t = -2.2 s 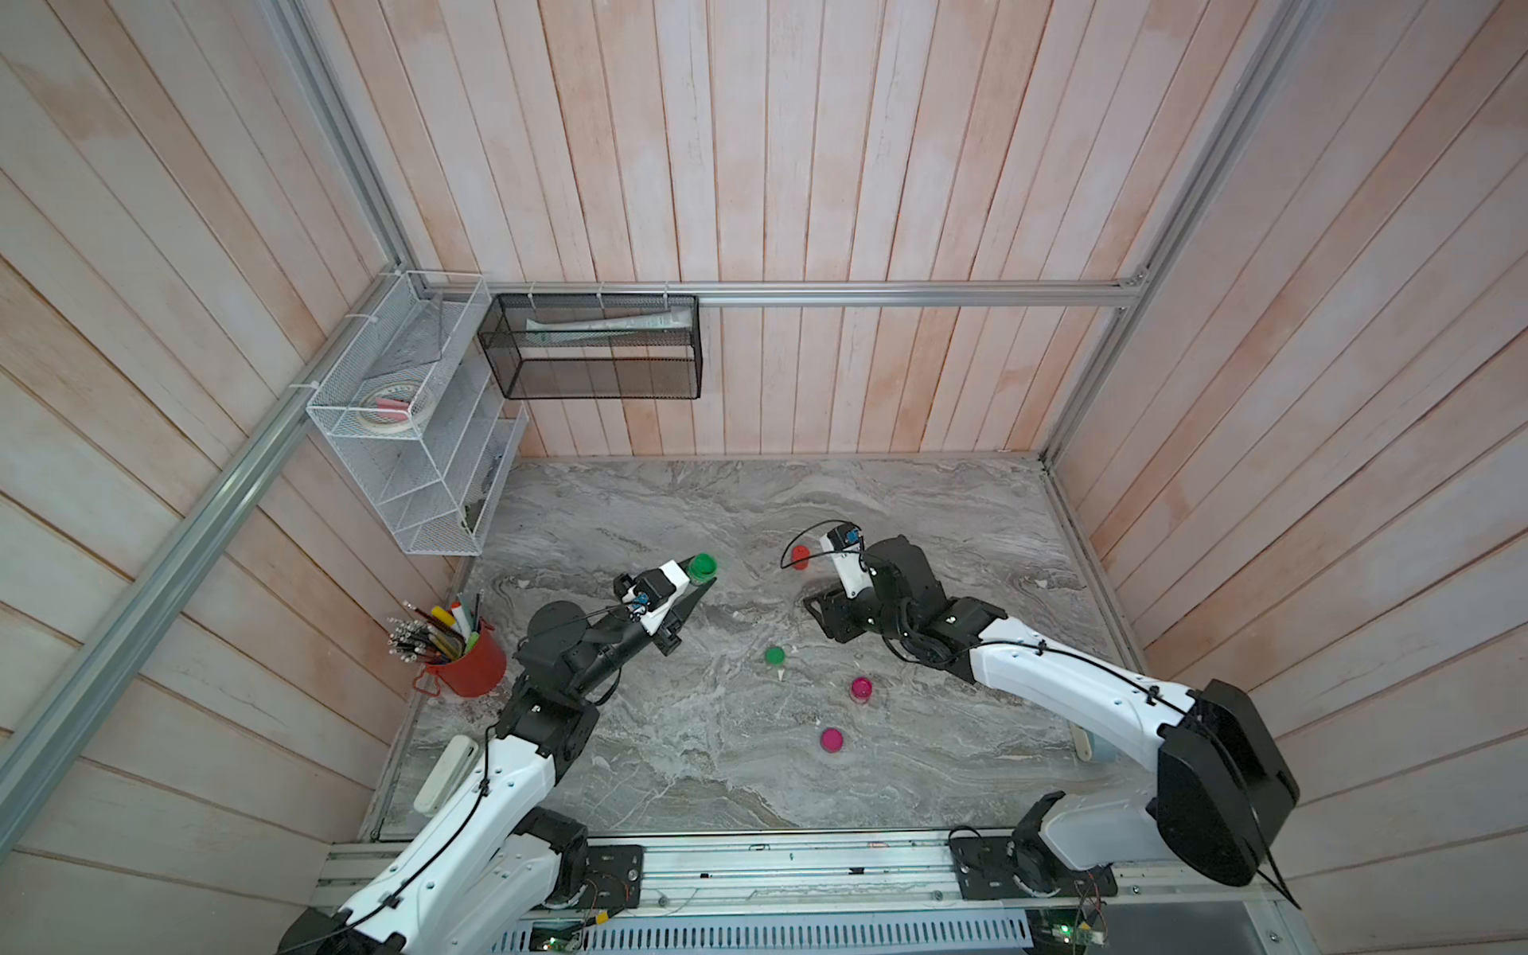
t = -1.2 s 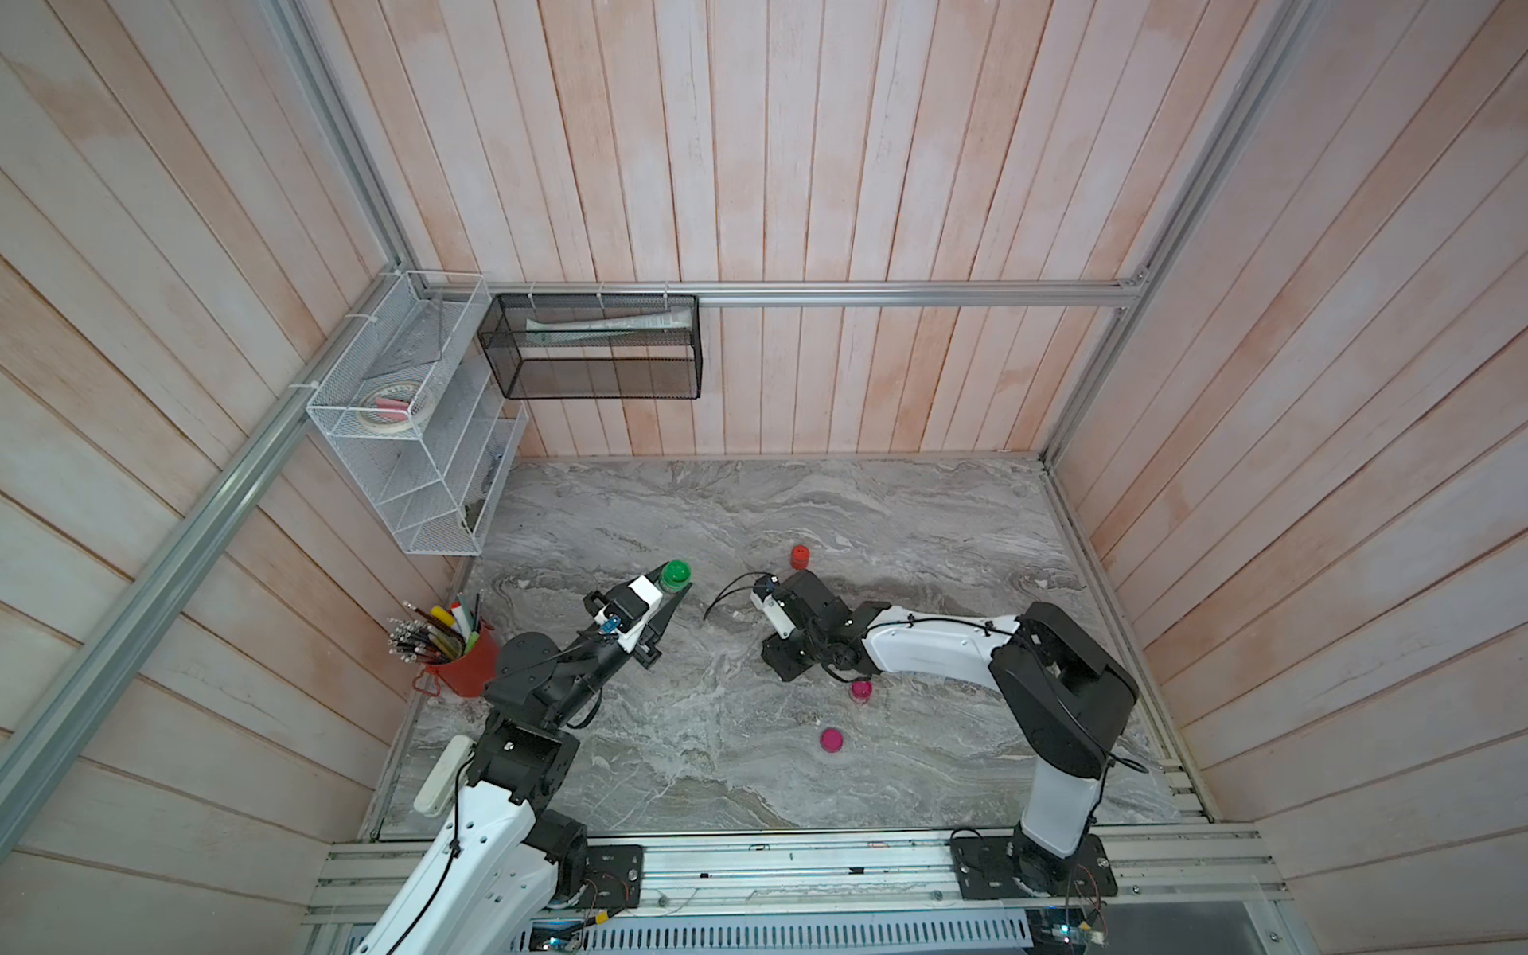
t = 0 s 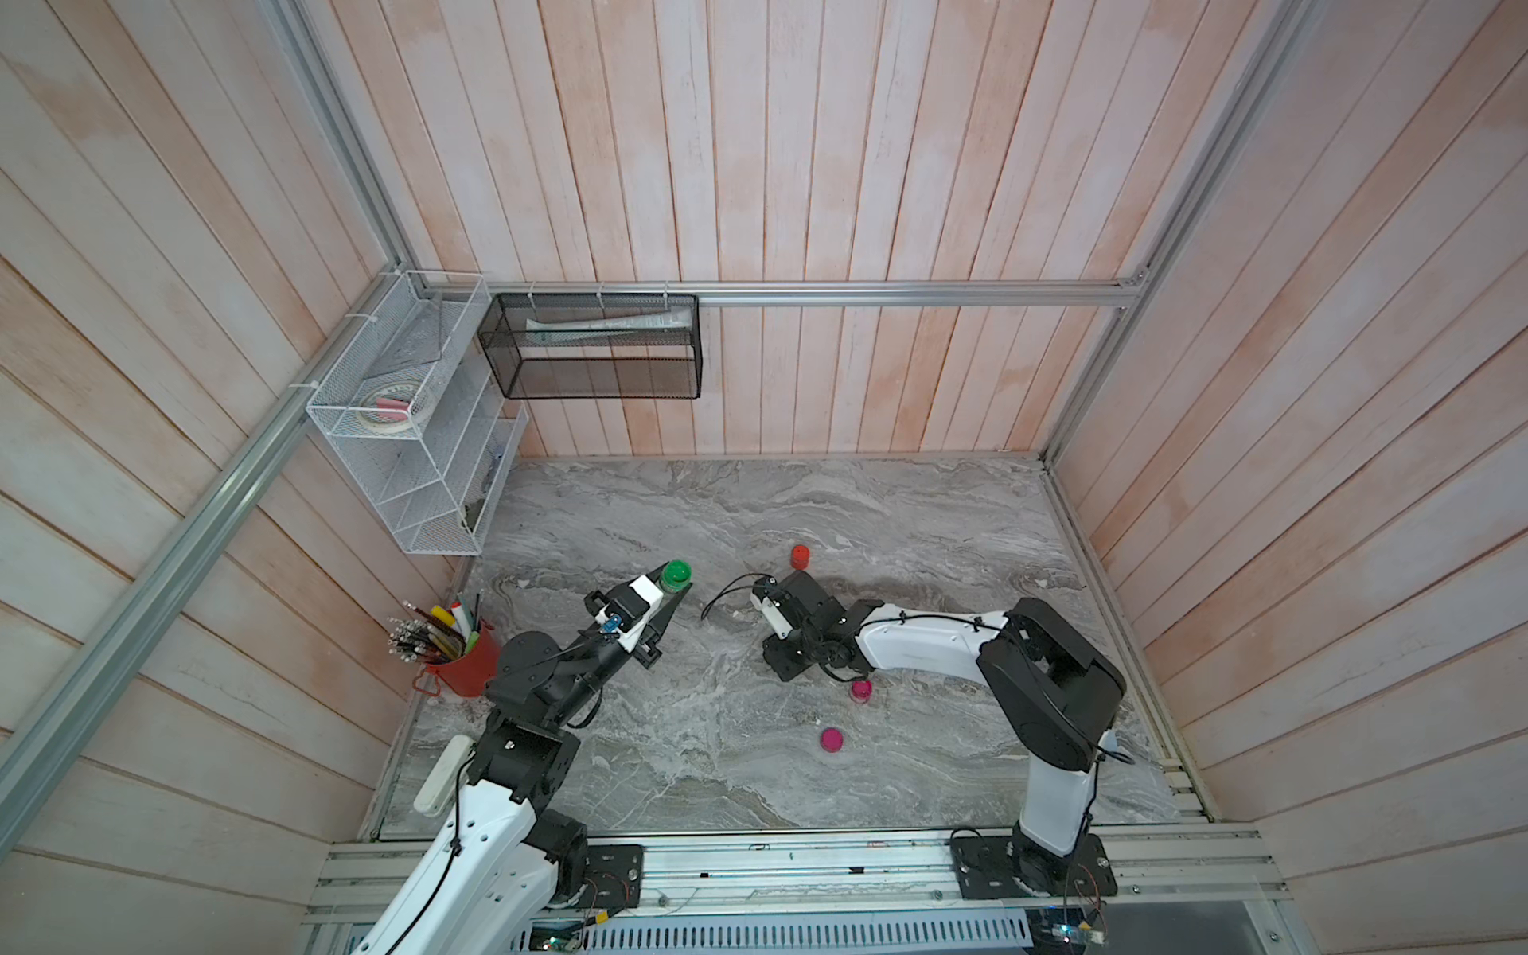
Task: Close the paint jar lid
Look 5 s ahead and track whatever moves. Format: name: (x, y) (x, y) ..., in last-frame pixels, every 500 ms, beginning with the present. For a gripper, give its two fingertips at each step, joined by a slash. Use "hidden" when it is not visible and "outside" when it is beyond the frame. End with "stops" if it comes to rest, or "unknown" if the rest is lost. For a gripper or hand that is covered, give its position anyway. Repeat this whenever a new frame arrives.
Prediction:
green paint jar: (676, 573) (674, 573) (690, 565) (714, 567) (723, 571) (723, 573) (721, 573) (719, 575) (716, 578) (706, 574) (697, 575)
green jar lid: hidden hidden hidden (764, 554) (750, 554) (734, 558) (725, 564) (722, 567) (719, 568) (708, 567) (699, 568)
robot's left gripper: (670, 566)/(688, 583) (670, 567)/(687, 583) (683, 560)/(699, 576) (711, 558)/(724, 576) (723, 567)/(735, 585) (721, 565)/(733, 582) (720, 564)/(732, 581) (719, 565)/(731, 582) (716, 573)/(728, 590) (706, 571)/(719, 588) (695, 572)/(709, 587)
robot's right gripper: (766, 657)/(781, 647) (772, 650)/(787, 641) (796, 578)/(810, 571) (769, 559)/(780, 548) (743, 557)/(752, 544) (730, 564)/(738, 551) (723, 568)/(732, 555) (721, 568)/(729, 555) (716, 578)/(724, 564) (708, 578)/(714, 563) (698, 578)/(705, 565)

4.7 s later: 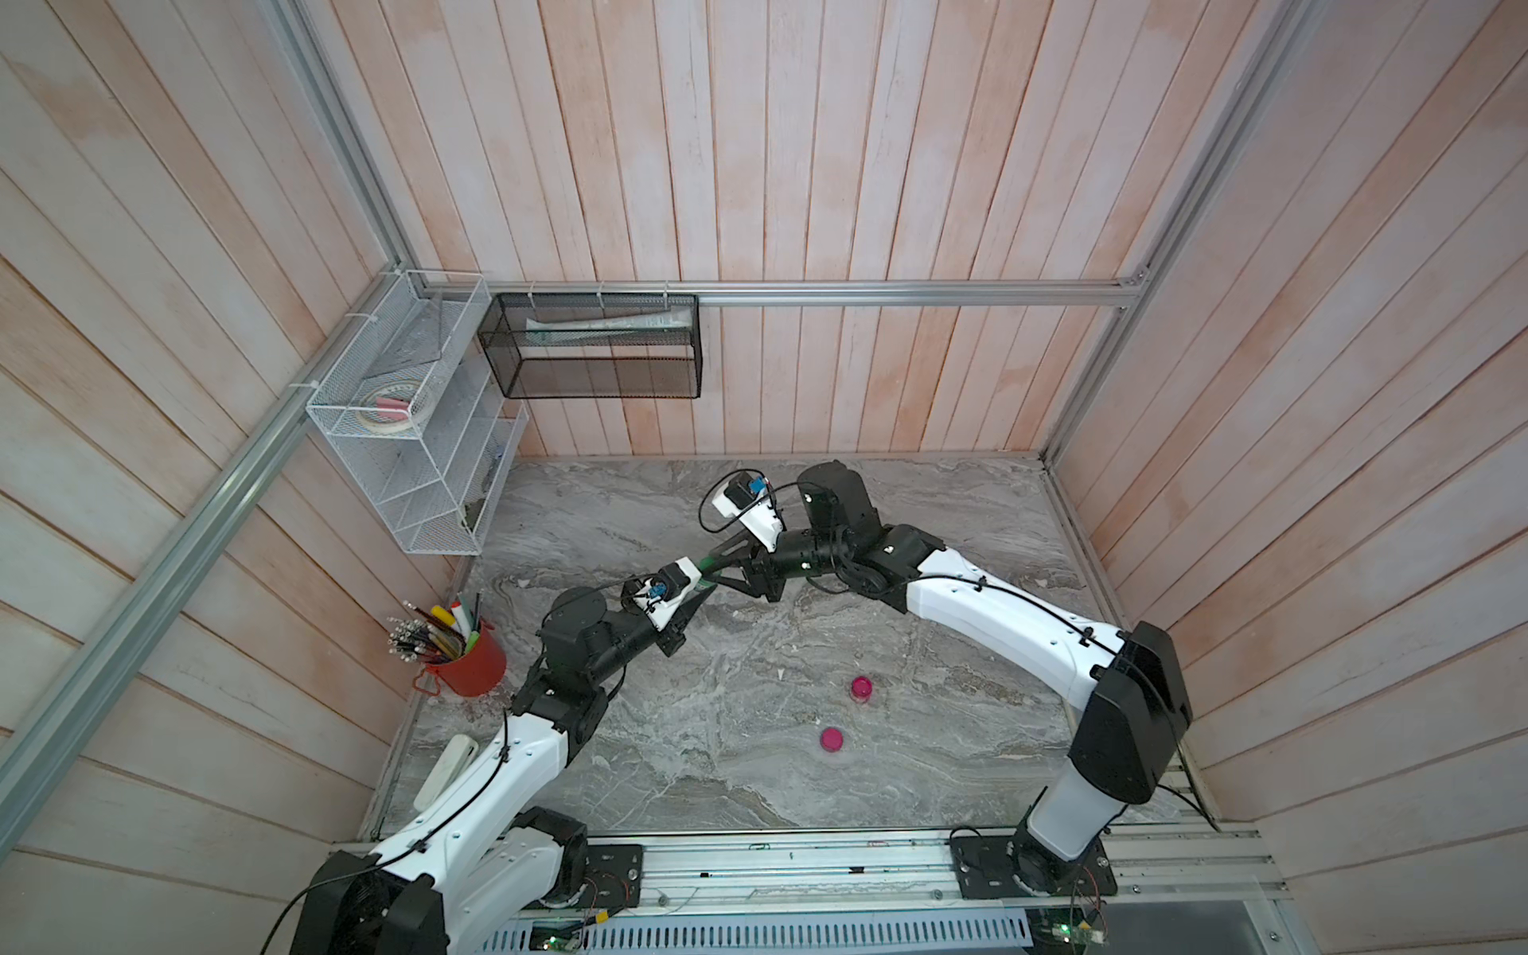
green paint jar: (702, 573) (692, 574) (680, 569) (667, 564) (672, 568) (682, 574) (692, 579) (703, 580) (716, 578) (727, 582) (735, 593)
green jar lid: (704, 566) (695, 567) (682, 562) (672, 557) (677, 560) (687, 568) (695, 574) (705, 575) (718, 574) (729, 577) (737, 586)
robot's left gripper: (700, 569)/(713, 585) (692, 577)/(706, 592) (672, 567)/(688, 580) (654, 563)/(671, 574) (662, 567)/(678, 579) (677, 576)/(692, 589) (685, 585)/(699, 599) (702, 588)/(715, 604) (711, 570)/(723, 587) (730, 580)/(739, 599) (739, 591)/(745, 611)
robot's right gripper: (702, 576)/(709, 561) (694, 582)/(702, 569) (678, 572)/(688, 562) (658, 564)/(670, 558) (664, 568)/(676, 562) (676, 579)/(688, 570) (685, 587)/(696, 579) (695, 603)/(710, 590) (735, 608)/(752, 590) (776, 579)/(792, 554) (758, 596)/(768, 568)

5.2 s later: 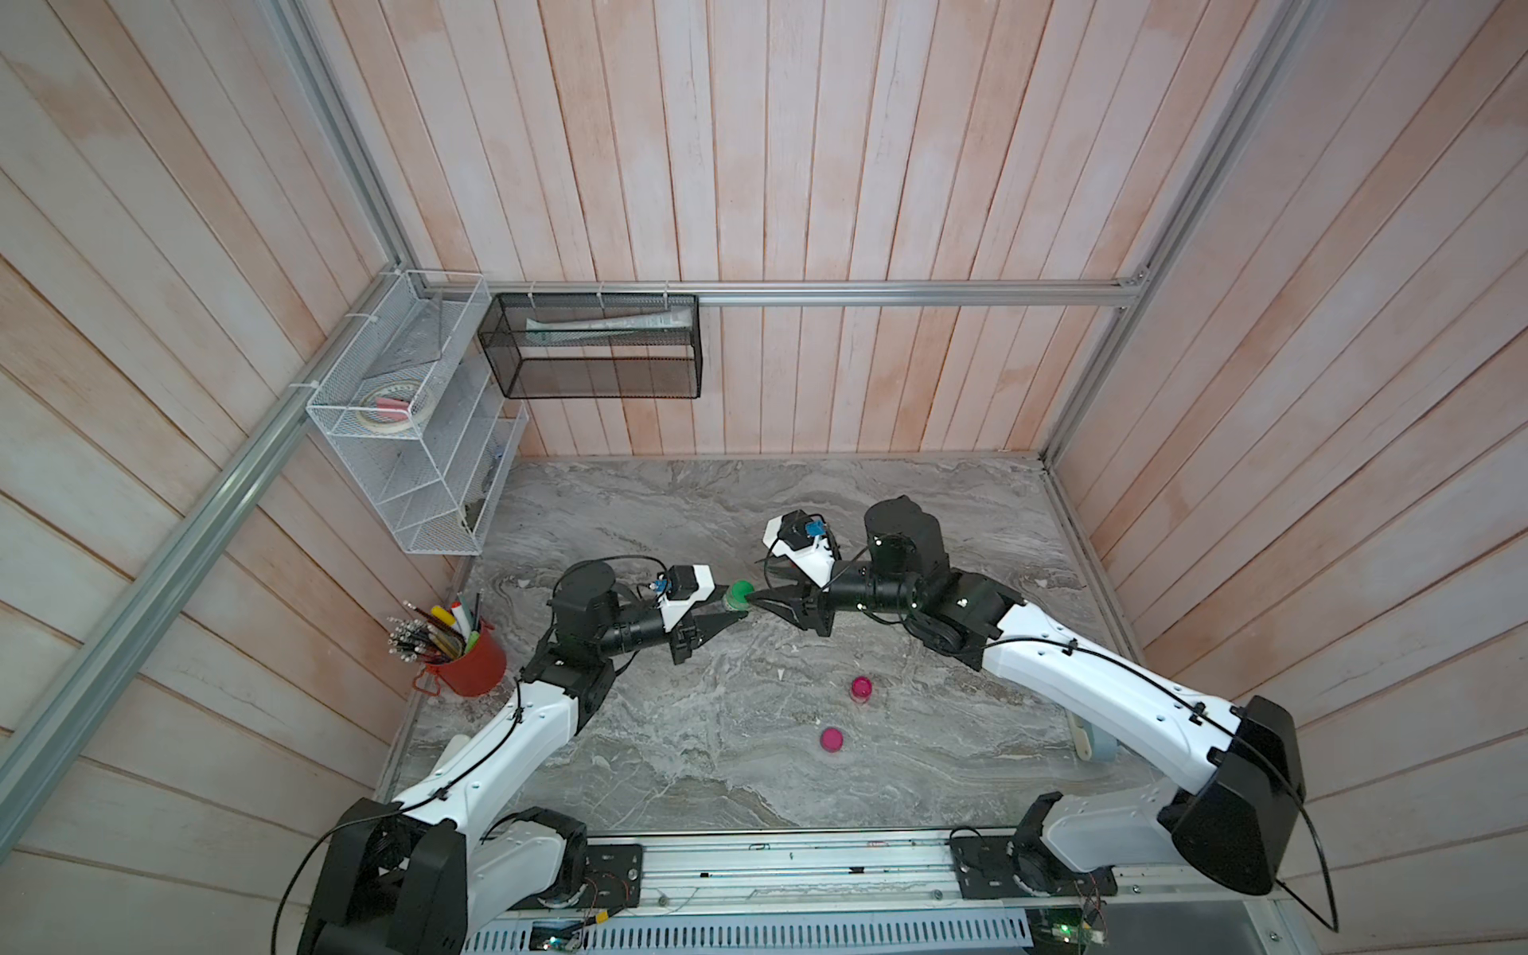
green paint jar: (738, 597) (738, 597) (738, 597) (731, 591) (710, 577) (685, 563) (671, 559) stops
green jar lid: (740, 590) (740, 590) (738, 590) (731, 586) (711, 573) (687, 559) (673, 554) stops
robot's left gripper: (739, 591)/(745, 611) (739, 592)/(745, 612) (739, 592)/(745, 612) (735, 589)/(742, 608) (710, 575)/(722, 592) (663, 556)/(680, 568) (657, 553)/(674, 564) (657, 553)/(674, 564) (655, 552)/(673, 563) (650, 548)/(668, 558) (646, 538)/(665, 548)
robot's right gripper: (747, 597)/(756, 568) (735, 604)/(742, 578) (735, 604)/(741, 581) (730, 599)/(737, 579) (712, 586)/(720, 569) (666, 560)/(678, 550) (663, 555)/(676, 548) (663, 555)/(676, 548) (660, 554)/(674, 547) (655, 565)/(673, 556) (680, 604)/(702, 588)

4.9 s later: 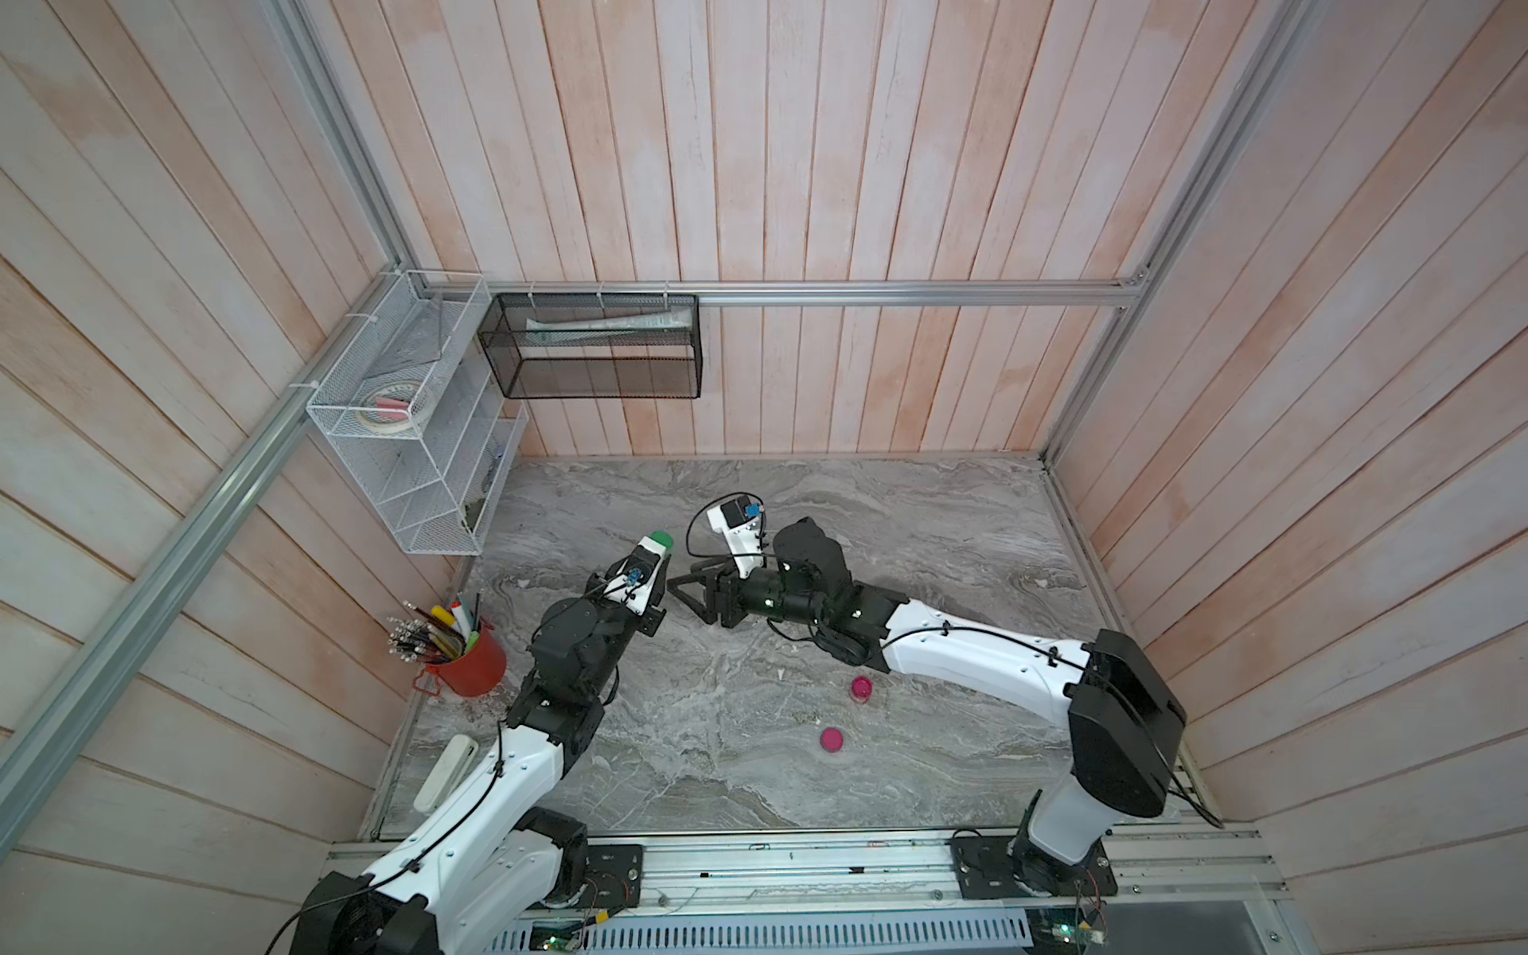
green paint jar: (659, 544) (708, 568) (740, 597) (740, 599) (740, 599) (740, 599) (740, 599) (740, 599) (728, 583) (686, 560) (664, 551)
green jar lid: (661, 540) (711, 563) (742, 592) (742, 592) (742, 592) (742, 592) (742, 592) (742, 592) (730, 576) (688, 553) (666, 546)
robot's left gripper: (647, 546)/(666, 556) (691, 552)/(706, 566) (739, 592)/(746, 613) (740, 595)/(747, 615) (741, 595)/(747, 615) (741, 595)/(747, 615) (741, 595)/(747, 615) (741, 595)/(747, 616) (728, 578)/(738, 597) (681, 557)/(696, 571) (649, 551)/(667, 562)
robot's right gripper: (668, 585)/(690, 571) (766, 573)/(785, 551) (758, 590)/(766, 560) (740, 604)/(746, 575) (735, 607)/(740, 581) (735, 606)/(741, 581) (735, 606)/(741, 581) (735, 606)/(740, 585) (723, 590)/(730, 570) (677, 566)/(688, 550) (650, 551)/(664, 542)

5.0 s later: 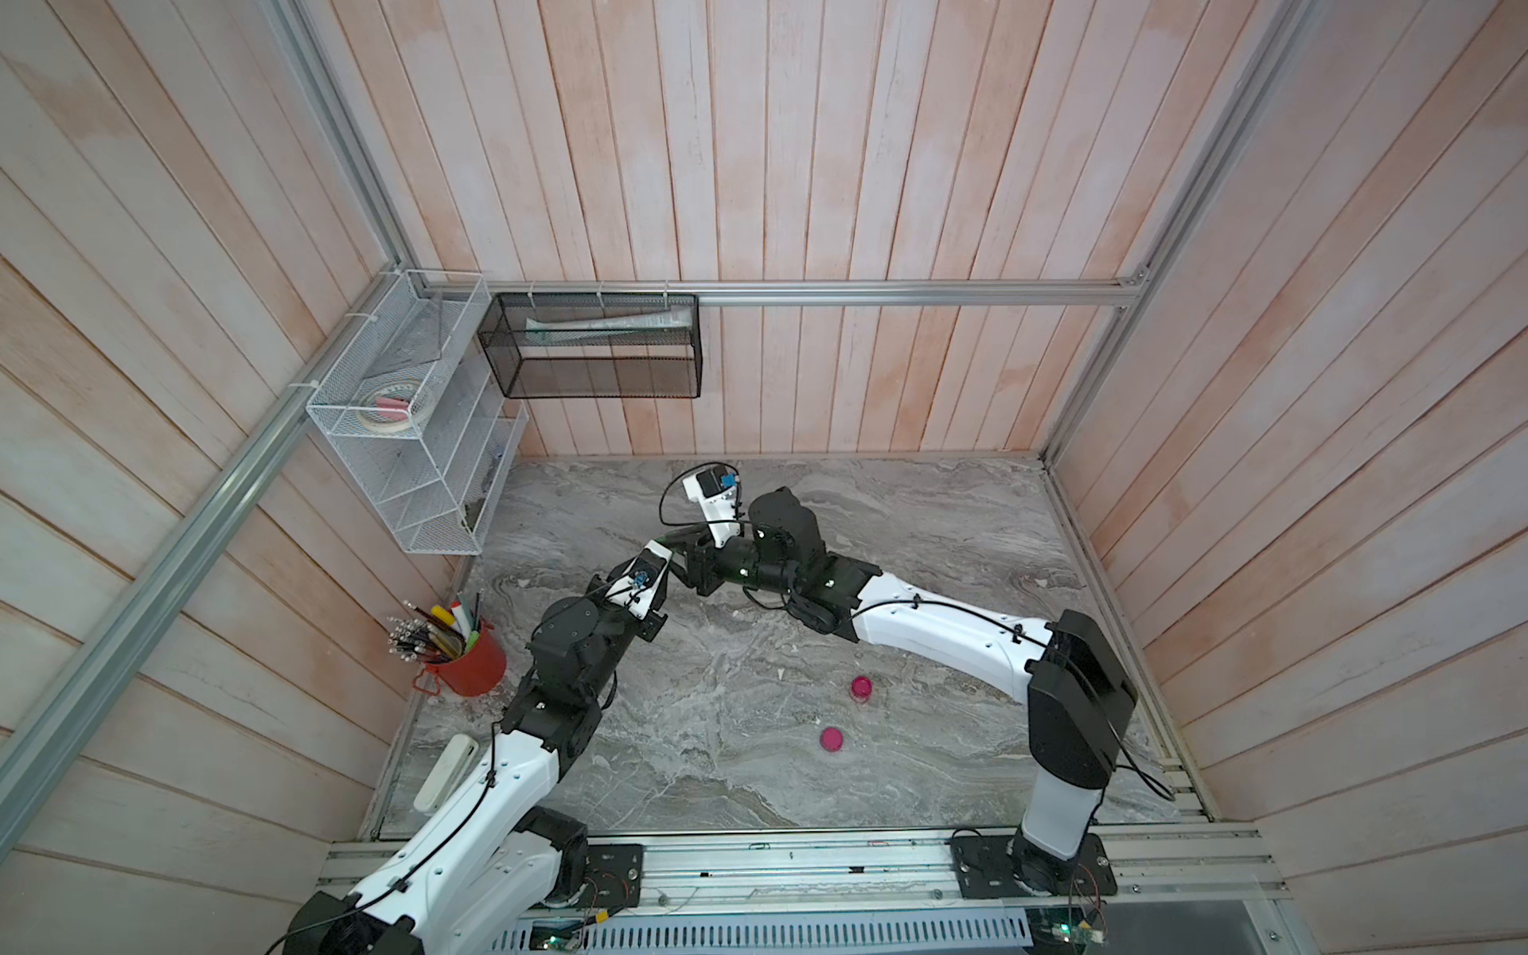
green paint jar: (664, 552) (669, 550) (693, 550) (736, 595) (747, 609) (747, 609) (735, 590) (693, 567) (657, 555) (663, 554) (708, 561)
green jar lid: (666, 547) (672, 543) (695, 545) (738, 590) (750, 602) (750, 602) (737, 584) (696, 562) (659, 548) (665, 547) (711, 556)
robot's left gripper: (649, 551)/(667, 562) (657, 550)/(674, 562) (688, 547)/(703, 562) (749, 599)/(754, 620) (751, 605)/(755, 626) (750, 604)/(754, 625) (741, 587)/(748, 607) (691, 565)/(706, 580) (644, 552)/(663, 561) (652, 551)/(671, 562) (698, 552)/(712, 567)
robot's right gripper: (650, 551)/(664, 542) (662, 570)/(685, 556) (747, 604)/(766, 584) (763, 600)/(771, 570) (752, 612)/(755, 581) (746, 617)/(748, 594) (735, 601)/(739, 580) (690, 579)/(699, 561) (645, 558)/(658, 546) (661, 571)/(684, 553) (744, 611)/(760, 584)

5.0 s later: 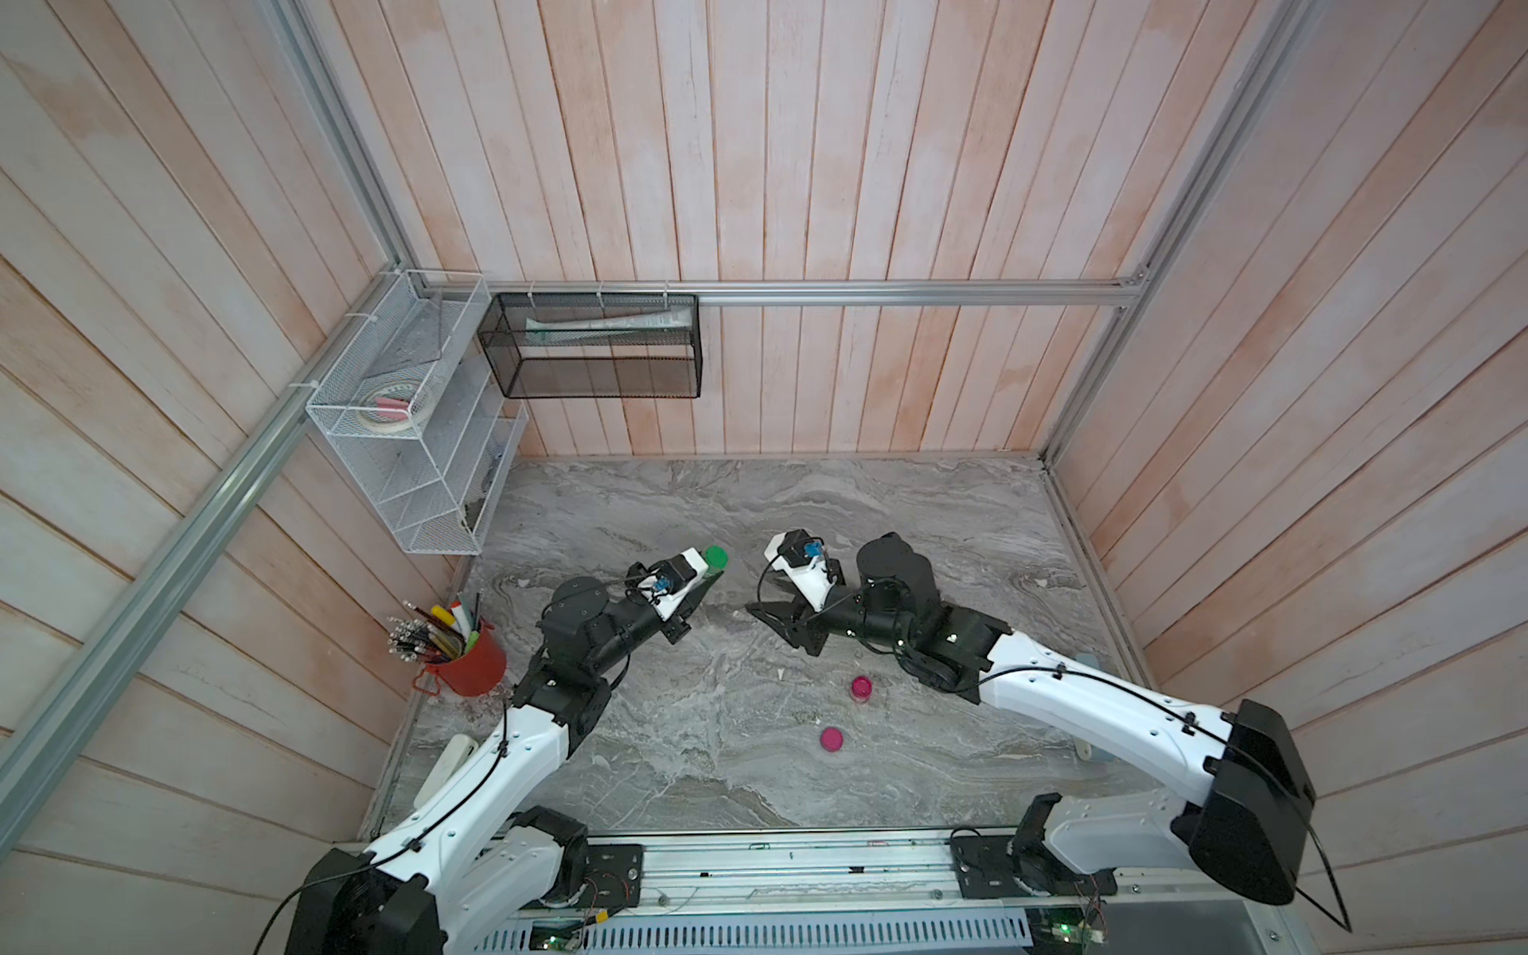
green paint jar: (711, 561) (739, 595) (739, 599) (738, 599) (735, 597) (728, 587) (704, 580) (708, 570) (716, 575) (743, 603) (745, 606)
green jar lid: (714, 556) (742, 590) (742, 594) (742, 594) (740, 592) (733, 583) (709, 575) (711, 567) (719, 571) (748, 600) (750, 604)
robot's left gripper: (706, 555)/(719, 572) (735, 595)/(742, 614) (736, 596)/(743, 616) (735, 595)/(743, 615) (733, 593)/(740, 612) (722, 588)/(731, 607) (689, 580)/(702, 596) (694, 572)/(708, 588) (701, 567)/(714, 584) (739, 600)/(746, 621) (740, 601)/(746, 622)
robot's right gripper: (748, 606)/(764, 578) (757, 601)/(764, 570) (746, 613)/(751, 583) (740, 608)/(744, 586) (738, 605)/(741, 584) (728, 601)/(732, 580) (690, 589)/(692, 583) (699, 609)/(707, 593) (743, 596)/(752, 579) (757, 608)/(764, 578) (747, 617)/(752, 586)

